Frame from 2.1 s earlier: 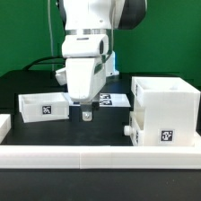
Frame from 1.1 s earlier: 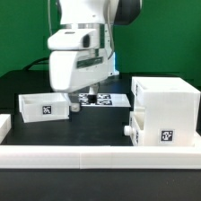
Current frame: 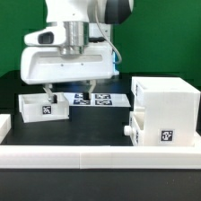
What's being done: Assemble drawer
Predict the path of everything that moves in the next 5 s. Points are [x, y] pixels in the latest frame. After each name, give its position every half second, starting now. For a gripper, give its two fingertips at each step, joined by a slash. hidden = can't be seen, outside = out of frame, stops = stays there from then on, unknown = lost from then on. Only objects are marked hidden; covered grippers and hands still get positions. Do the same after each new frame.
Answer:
white drawer with knob: [44, 107] [44, 107] [44, 107] [44, 107] [44, 107] [46, 107] [53, 105] [65, 102] [73, 101] [79, 102] [87, 102]
gripper: [57, 104]/[85, 101] [50, 94]/[76, 93] [45, 97]/[71, 96] [48, 105]/[73, 102] [51, 107]/[75, 105] [60, 106]/[66, 106] [67, 106]/[68, 106] [79, 101]/[81, 101] [87, 100]/[88, 100] [85, 101]/[86, 100] [84, 101]/[84, 101]

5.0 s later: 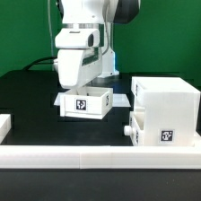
white drawer with knob: [87, 102] [90, 103] [93, 102] [100, 106] [108, 111] [112, 112] [112, 112] [112, 113] [113, 113] [113, 112] [114, 111]
gripper: [84, 101]/[84, 101] [86, 101]/[86, 100] [87, 101]/[87, 100] [92, 104]/[92, 103] [94, 106]/[94, 106] [99, 109]/[99, 108] [99, 107]/[99, 107] [99, 108]/[99, 108] [99, 108]/[99, 108] [100, 108]/[100, 107] [100, 107]/[100, 106]

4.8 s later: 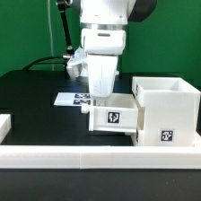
white drawer with knob: [113, 112] [115, 108] [115, 109] [117, 110] [119, 110] stops
gripper: [100, 108]/[100, 108] [101, 105]/[101, 104] [101, 105]/[101, 104] [103, 107]/[103, 106] [105, 107]/[104, 106] [105, 108]/[105, 107] [105, 108]/[105, 107] [108, 108]/[108, 107] [105, 108]/[105, 108] stops

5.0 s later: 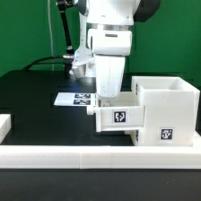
white drawer with knob: [119, 111] [119, 111] [120, 111] [120, 111] [119, 111] [119, 111] [120, 112] [120, 112] [120, 112] [120, 112] [123, 112]
gripper: [104, 108]/[104, 108] [104, 108]/[104, 108] [104, 110]/[104, 109] [106, 110]/[106, 109] [109, 110]/[109, 109] [107, 110]/[107, 109] [110, 110]/[110, 102] [96, 84]/[97, 77] [69, 96]/[70, 86] [69, 116]/[69, 102] [92, 125]/[89, 110]

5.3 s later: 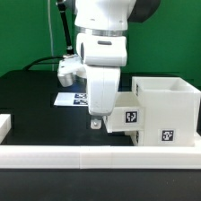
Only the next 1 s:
white drawer with knob: [128, 111] [138, 111] [152, 111]
gripper: [95, 125]/[92, 111] [108, 125]/[103, 111] [123, 124]/[118, 110]

